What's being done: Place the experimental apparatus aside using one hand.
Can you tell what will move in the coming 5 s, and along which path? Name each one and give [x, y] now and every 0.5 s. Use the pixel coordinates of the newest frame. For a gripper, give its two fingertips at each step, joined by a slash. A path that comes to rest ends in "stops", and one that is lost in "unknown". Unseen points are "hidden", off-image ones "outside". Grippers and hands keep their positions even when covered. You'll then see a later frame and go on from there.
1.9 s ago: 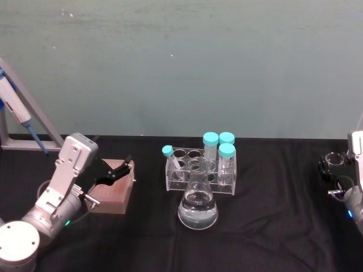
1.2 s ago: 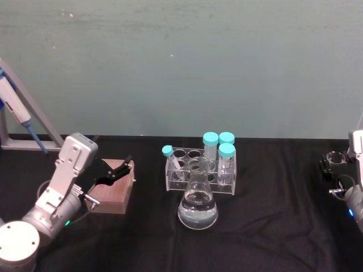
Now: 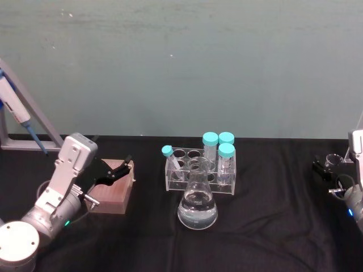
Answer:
robot's right gripper: [320, 160]/[351, 156] [318, 160]/[352, 155] [312, 147]/[346, 138] [289, 147]/[321, 134] [269, 156]/[298, 137] [252, 171]/[277, 148] [234, 185]/[255, 159] [223, 190]/[242, 162] [216, 194]/[232, 165] [211, 190]/[227, 162] [206, 187]/[221, 160]

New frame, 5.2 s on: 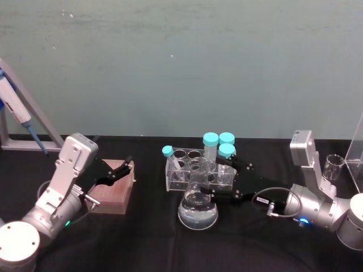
glass conical flask with liquid: [198, 198] [198, 198] [198, 198] [198, 198] [198, 198] [198, 198] [198, 198] [198, 198] [199, 197] [200, 197] [207, 196]
robot's right gripper: [203, 187]/[218, 160] [198, 188]/[212, 160] [192, 189]/[206, 161] [190, 188]/[205, 160] [188, 187]/[203, 159] [188, 187]/[203, 159] [189, 187]/[203, 159] [191, 181]/[199, 164] [192, 179]/[198, 166] [193, 177]/[200, 164] [198, 175]/[205, 162]

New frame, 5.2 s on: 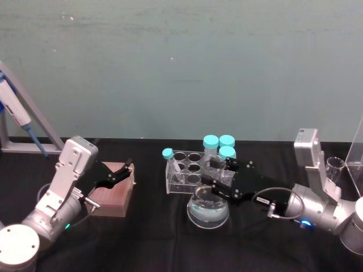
glass conical flask with liquid: [210, 196] [230, 192] [250, 189] [277, 182] [305, 177] [322, 178] [329, 178] [334, 179] [338, 178] [339, 177] [341, 176]
robot's right gripper: [203, 174]/[210, 161] [222, 173]/[231, 160] [247, 167]/[257, 155] [274, 159]/[286, 149] [303, 154]/[318, 148] [324, 155]/[340, 150] [329, 156]/[345, 151] [333, 156]/[350, 152] [337, 154]/[354, 150] [339, 153]/[355, 150] [341, 152]/[358, 149]

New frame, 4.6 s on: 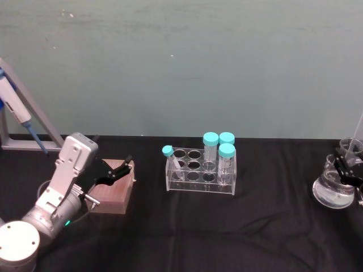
robot's right gripper: [339, 153]/[355, 150] [342, 152]/[358, 149] [339, 152]/[355, 150] [337, 154]/[353, 151] [336, 154]/[352, 152] [336, 154]/[352, 152] [333, 155]/[354, 152] [327, 156]/[361, 151] [326, 156]/[360, 150] [326, 149]/[362, 142] [326, 134]/outside

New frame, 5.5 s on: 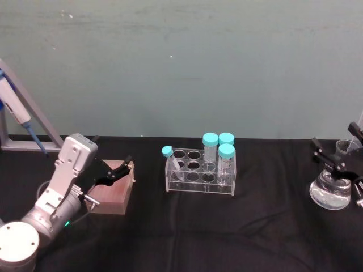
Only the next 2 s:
robot's right gripper: [315, 141]/[352, 127] [322, 173]/[358, 156] [332, 196]/outside [340, 200]/outside [339, 199]/outside

